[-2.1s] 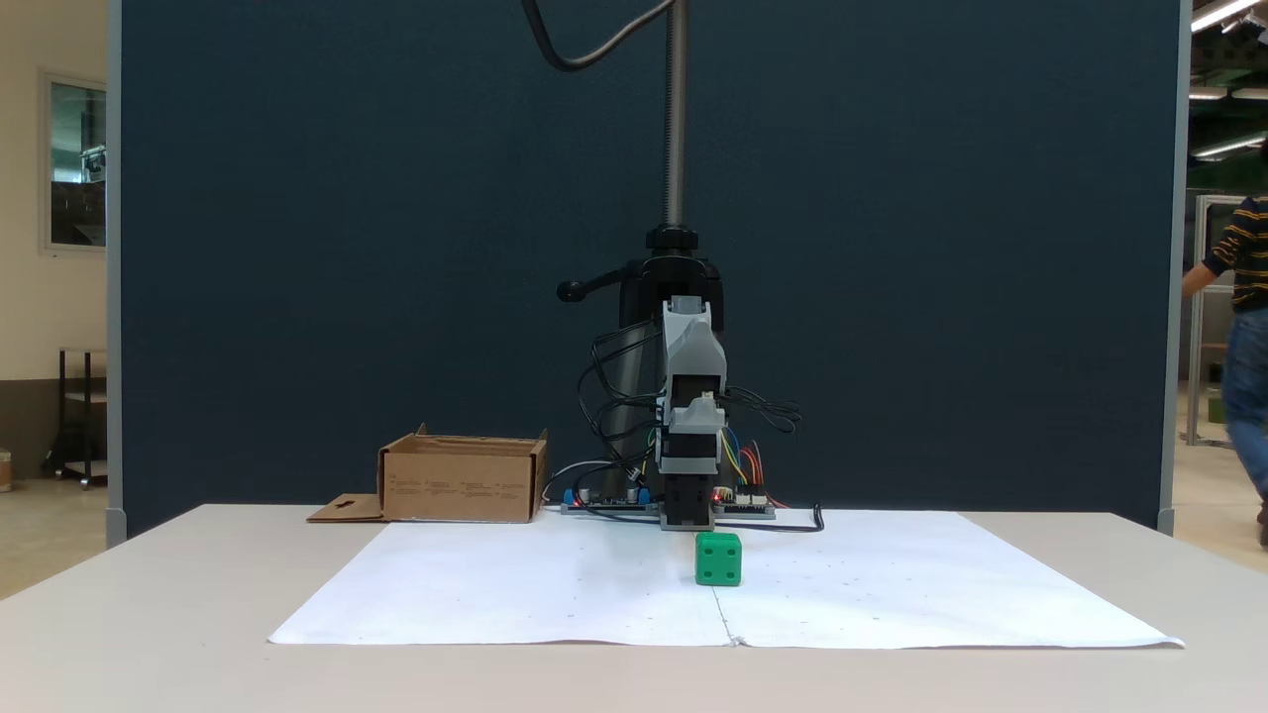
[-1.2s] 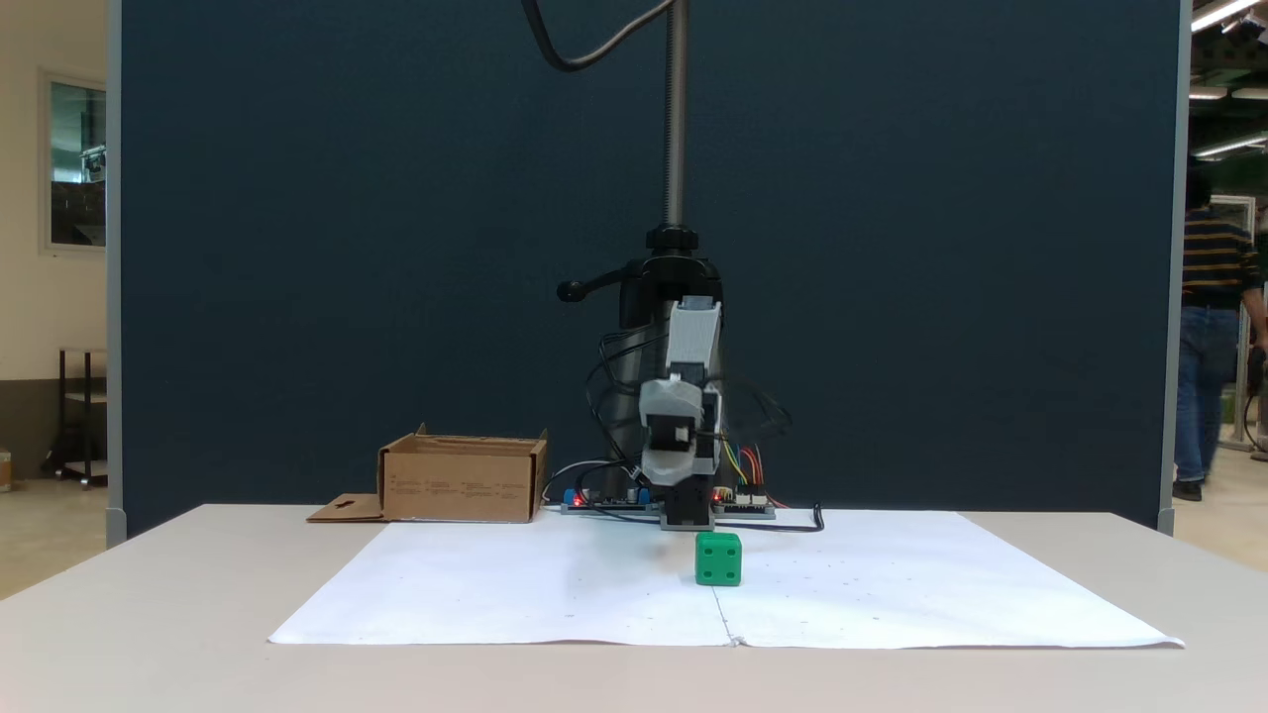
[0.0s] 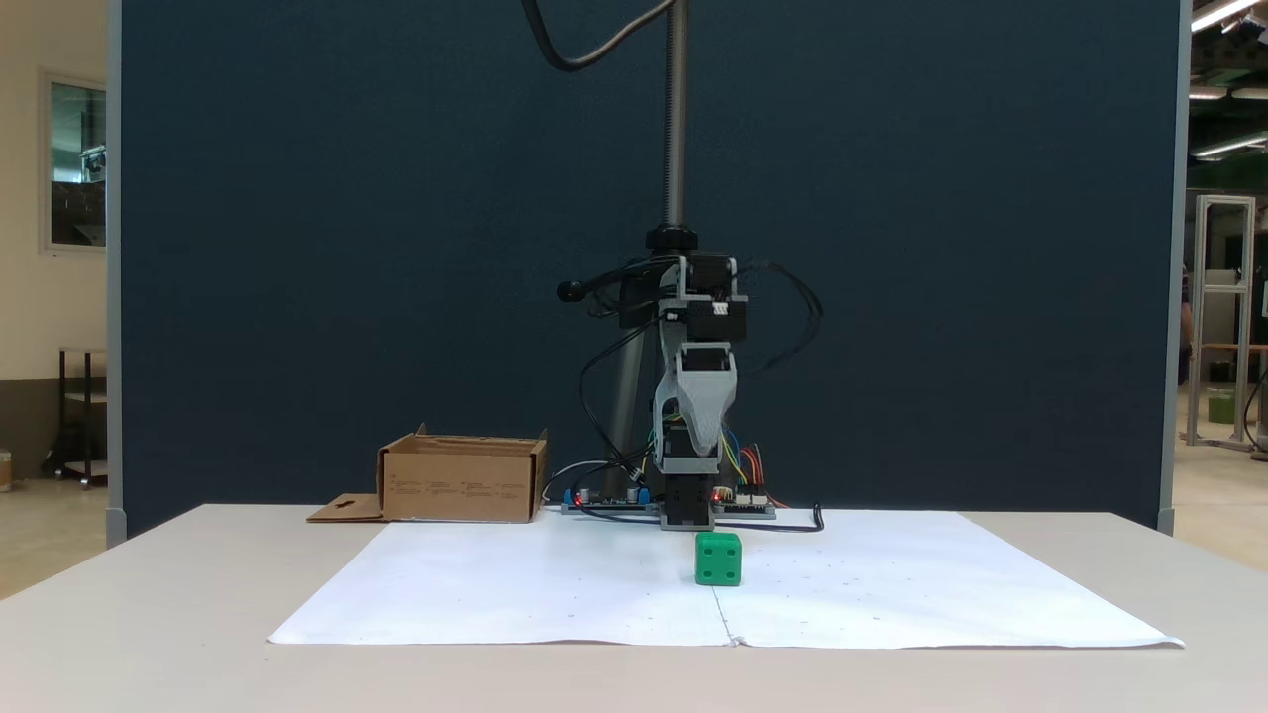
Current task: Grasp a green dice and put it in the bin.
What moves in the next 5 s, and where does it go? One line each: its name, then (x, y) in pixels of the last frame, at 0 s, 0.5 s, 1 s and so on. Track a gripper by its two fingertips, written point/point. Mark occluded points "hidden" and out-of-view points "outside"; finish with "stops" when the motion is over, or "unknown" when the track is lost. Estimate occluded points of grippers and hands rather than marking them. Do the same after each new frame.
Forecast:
green dice: (717, 558) (717, 558) (717, 558) (717, 558) (717, 559) (717, 560) (709, 552) (669, 512) (573, 444) (458, 385) (451, 394)
gripper: (735, 385)/(722, 422) (750, 423)/(728, 452) (762, 451)/(735, 481) (775, 505)/(744, 527) (777, 543)/(747, 560) (779, 566)/(749, 580) (763, 572)/(742, 583) (740, 570)/(727, 580) (524, 328)/(525, 365) (389, 283)/(395, 314) (399, 305)/(405, 331)

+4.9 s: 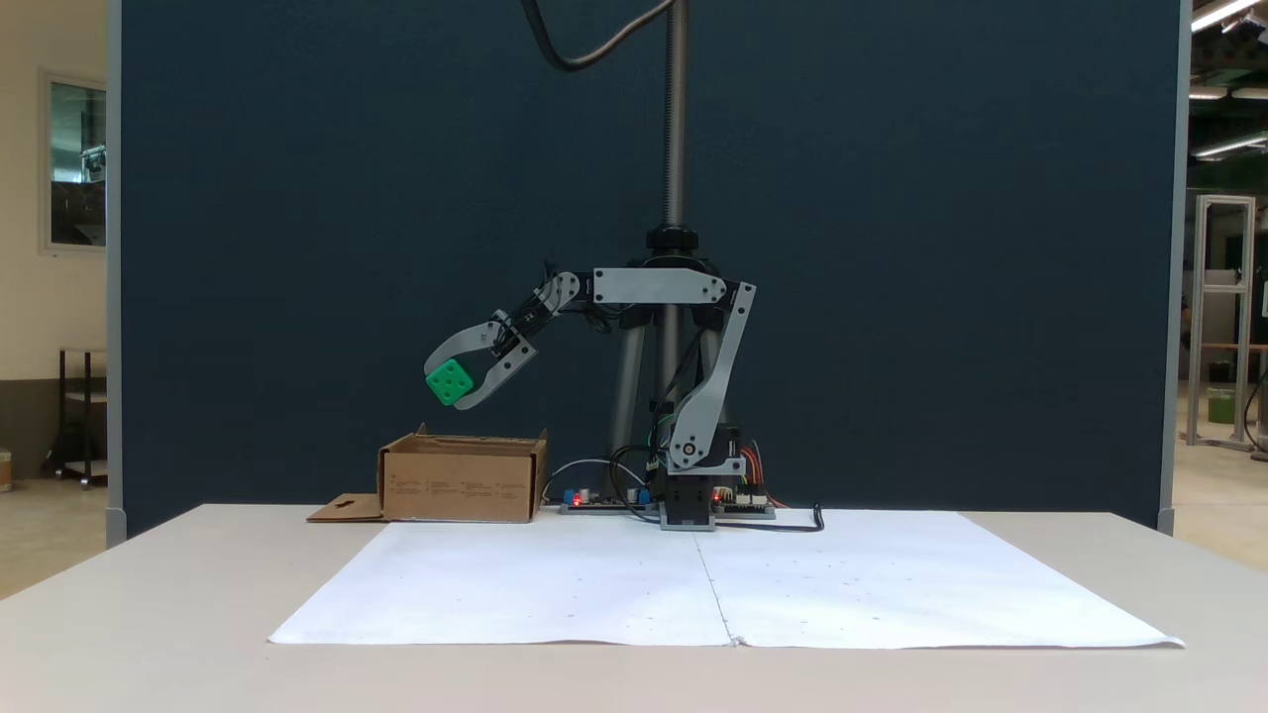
green dice: (450, 382) (454, 442) hidden hidden hidden hidden hidden hidden hidden hidden hidden
gripper: (398, 291)/(403, 318) (396, 371)/(404, 394) (392, 359)/(401, 388) (368, 226)/(371, 274) (465, 135)/(455, 201) (652, 205)/(645, 277) (688, 314)/(684, 383) (697, 333)/(694, 397) (699, 300)/(697, 358) (696, 272)/(697, 320) (694, 257)/(695, 294)

